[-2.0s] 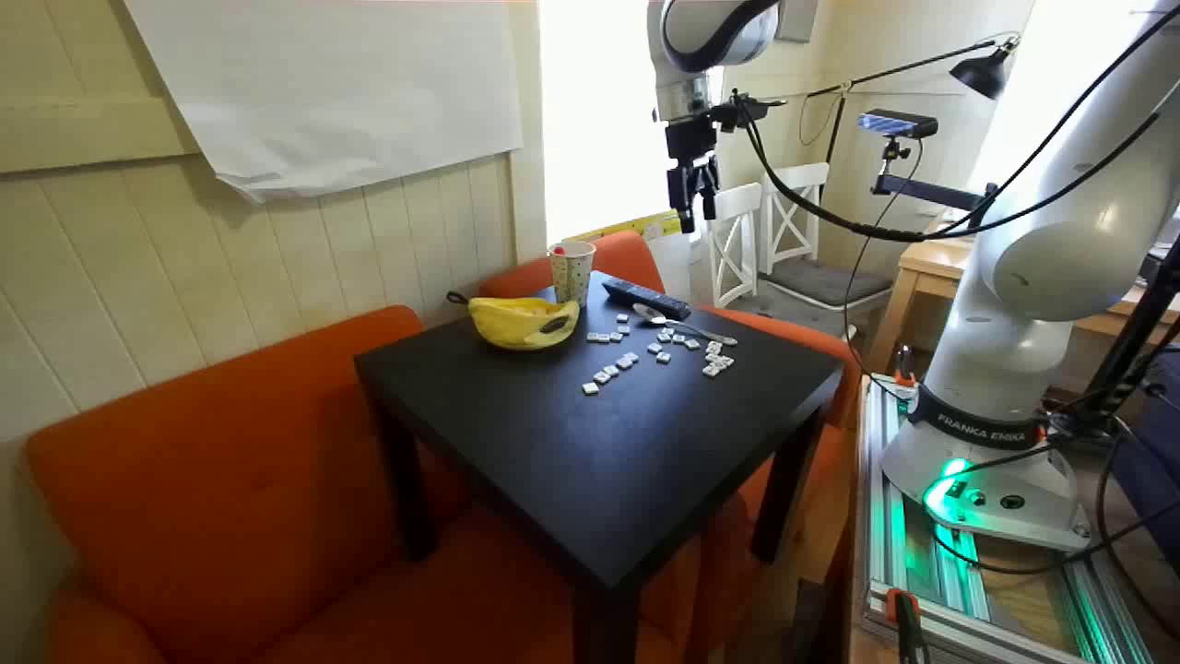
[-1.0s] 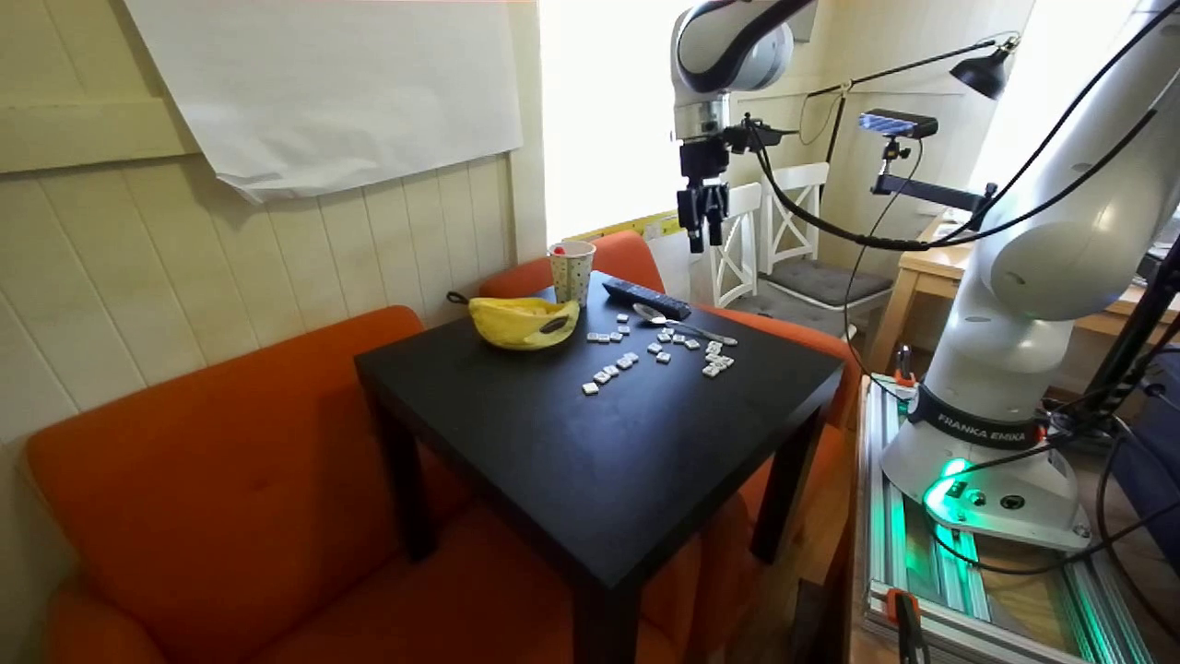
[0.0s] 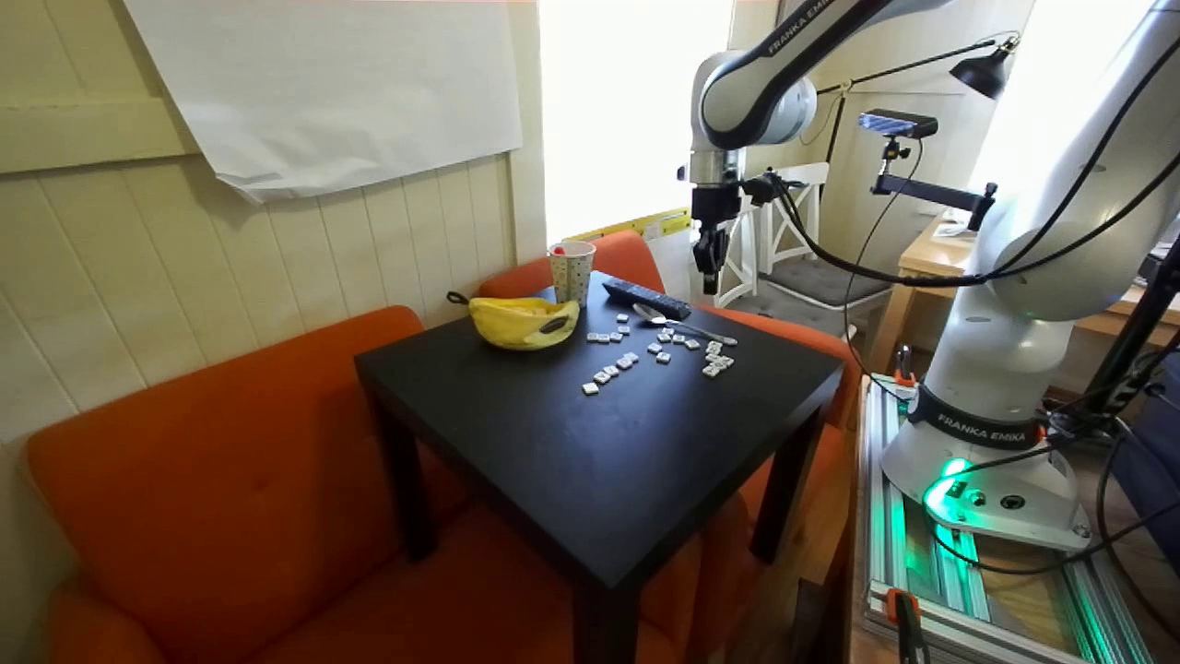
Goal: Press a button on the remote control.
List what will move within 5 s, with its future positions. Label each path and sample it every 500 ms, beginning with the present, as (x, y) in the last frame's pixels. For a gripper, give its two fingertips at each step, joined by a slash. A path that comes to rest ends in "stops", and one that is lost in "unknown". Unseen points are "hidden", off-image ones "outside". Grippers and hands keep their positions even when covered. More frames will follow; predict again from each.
gripper: (711, 293)/(711, 293) (690, 290)/(690, 290) (690, 288)/(690, 288) (697, 288)/(697, 288) (690, 285)/(690, 285) (675, 282)/(675, 282) (683, 281)/(683, 281) (680, 288)/(680, 288) (677, 294)/(677, 295) stops

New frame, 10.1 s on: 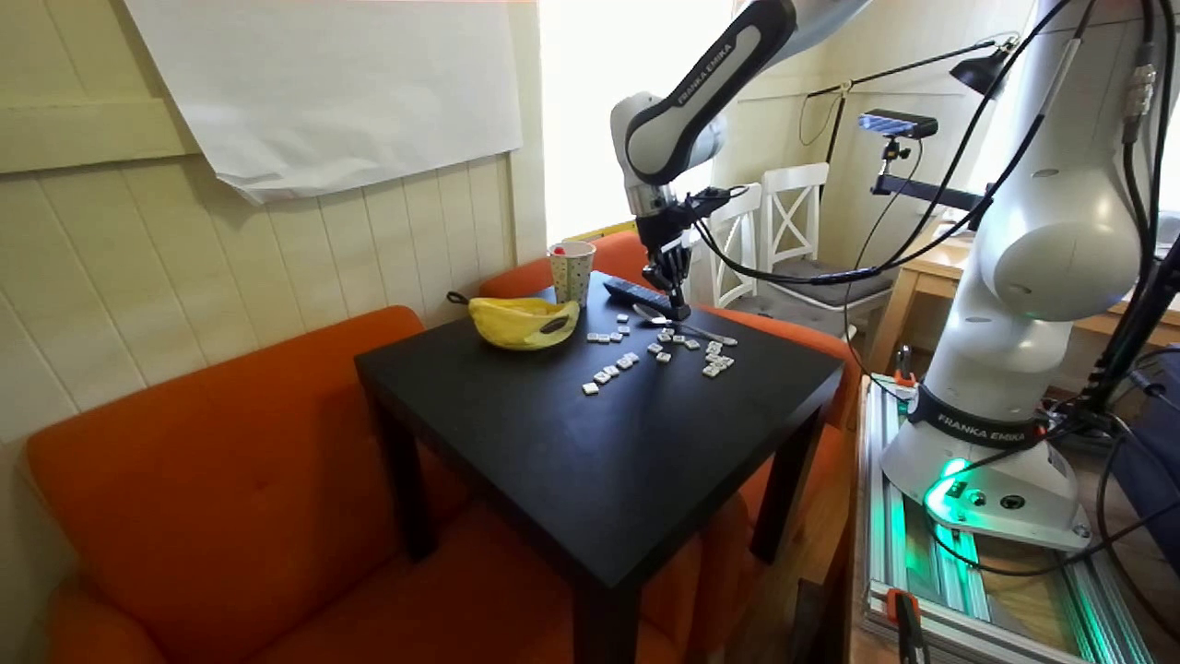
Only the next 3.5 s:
gripper: (679, 304)/(678, 305) (678, 305)/(678, 305) (679, 305)/(678, 305) (682, 286)/(682, 286) (686, 277)/(686, 277) (688, 275)/(683, 277) (693, 257)/(676, 261) (695, 240)/(678, 242)

